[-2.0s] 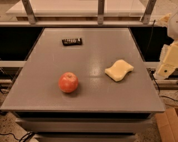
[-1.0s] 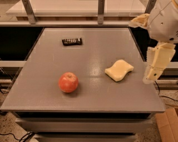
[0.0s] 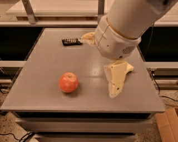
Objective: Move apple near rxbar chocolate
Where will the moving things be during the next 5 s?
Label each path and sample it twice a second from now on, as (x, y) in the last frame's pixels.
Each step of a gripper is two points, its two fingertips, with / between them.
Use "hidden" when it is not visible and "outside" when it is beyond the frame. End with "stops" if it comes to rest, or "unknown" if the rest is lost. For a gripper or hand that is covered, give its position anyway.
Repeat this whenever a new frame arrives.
robot gripper with cream fingers: (112, 97)/(80, 40) (101, 98)/(71, 44) (89, 99)/(61, 48) (80, 99)/(53, 51) (75, 98)/(50, 51) (76, 99)/(52, 53) (78, 101)/(58, 56) (79, 102)/(62, 58) (79, 102)/(65, 59) (79, 103)/(67, 61) (76, 101)/(67, 66)

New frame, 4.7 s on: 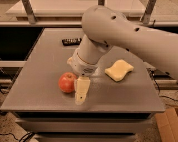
red apple: (68, 82) (68, 82) (68, 82) (68, 81) (67, 77) (65, 68) (64, 63) (64, 61) (65, 57) (65, 52) (67, 49)
robot gripper with cream fingers: (79, 104)/(68, 62) (74, 99)/(66, 67) (70, 94)/(65, 73) (70, 93)/(65, 72) (69, 89)/(64, 68) (67, 79)/(62, 60) (65, 73)/(61, 54) (65, 72)/(61, 53) (66, 67)/(62, 49) (65, 63)/(63, 45) (67, 59)/(66, 42)

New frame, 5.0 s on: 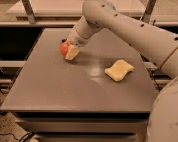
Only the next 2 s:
red apple: (67, 49) (70, 47) (71, 45) (71, 44) (72, 43)
robot gripper with cream fingers: (67, 59)/(66, 42) (70, 57)/(69, 40) (71, 55)/(70, 39) (71, 54)/(71, 38) (71, 53)/(71, 37)

